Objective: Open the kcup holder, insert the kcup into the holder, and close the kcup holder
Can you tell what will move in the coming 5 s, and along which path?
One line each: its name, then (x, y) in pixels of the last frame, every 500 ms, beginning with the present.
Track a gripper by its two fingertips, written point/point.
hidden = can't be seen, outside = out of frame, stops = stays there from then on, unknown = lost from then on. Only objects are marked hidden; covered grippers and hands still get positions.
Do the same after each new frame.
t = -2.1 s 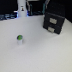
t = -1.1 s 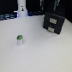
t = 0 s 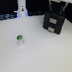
black K-cup holder drawer with silver handle: (54, 19) (54, 19) (54, 19) (54, 19) (54, 19) (54, 21) (53, 22) (53, 24) (52, 26) stops
robot gripper: (51, 11)/(60, 14) (50, 15)/(59, 18) (49, 17)/(58, 20) (49, 20)/(57, 23) (49, 22)/(56, 24) (48, 24)/(56, 27) (47, 28)/(55, 32) (46, 32)/(54, 36) (44, 36)/(53, 40) (43, 35)/(54, 42) (40, 33)/(51, 42)

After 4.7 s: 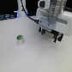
robot gripper: (43, 35)/(54, 42) (39, 32)/(49, 41) (36, 29)/(43, 40) (33, 26)/(37, 38) (28, 26)/(30, 38) (22, 28)/(24, 40) (18, 32)/(19, 43) (17, 34)/(18, 45) (18, 35)/(18, 46) (19, 35)/(19, 46) (20, 37)/(20, 44)

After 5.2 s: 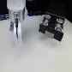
white K-cup with green lid: (20, 40) (20, 40) (23, 33) (29, 23) (35, 16) (41, 13) (46, 12) (46, 13) (47, 14) (49, 14) (51, 16)
robot gripper: (20, 38)/(20, 43) (20, 37)/(20, 42) (23, 30)/(23, 35) (27, 20)/(30, 24) (34, 12)/(37, 15) (39, 10)/(44, 13) (43, 9)/(49, 11) (44, 10)/(50, 12) (45, 10)/(51, 12) (47, 10)/(53, 12) (48, 12)/(54, 14)

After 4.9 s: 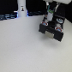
white K-cup with green lid: (50, 15) (52, 17) (53, 18) (53, 19) (53, 19) (53, 20) (53, 20) (52, 22) (52, 24) stops
robot gripper: (48, 12)/(54, 14) (50, 13)/(56, 15) (50, 15)/(56, 17) (50, 15)/(56, 17) (51, 15)/(57, 17) (50, 16)/(57, 18) (50, 17)/(57, 19) (50, 19)/(56, 21) (49, 20)/(57, 22) (48, 18)/(59, 21) (47, 17)/(60, 20)

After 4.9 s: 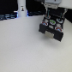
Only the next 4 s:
black K-cup holder drawer with silver handle: (52, 27) (52, 27) (52, 27) (52, 27) (52, 27) (52, 26) (53, 23) (54, 21) (54, 19)
robot gripper: (48, 17)/(60, 19) (45, 20)/(58, 23) (42, 28)/(54, 34) (43, 34)/(56, 39) (43, 39)/(55, 40) (45, 38)/(56, 37) (49, 35)/(59, 34) (52, 30)/(59, 28) (52, 26)/(59, 24)

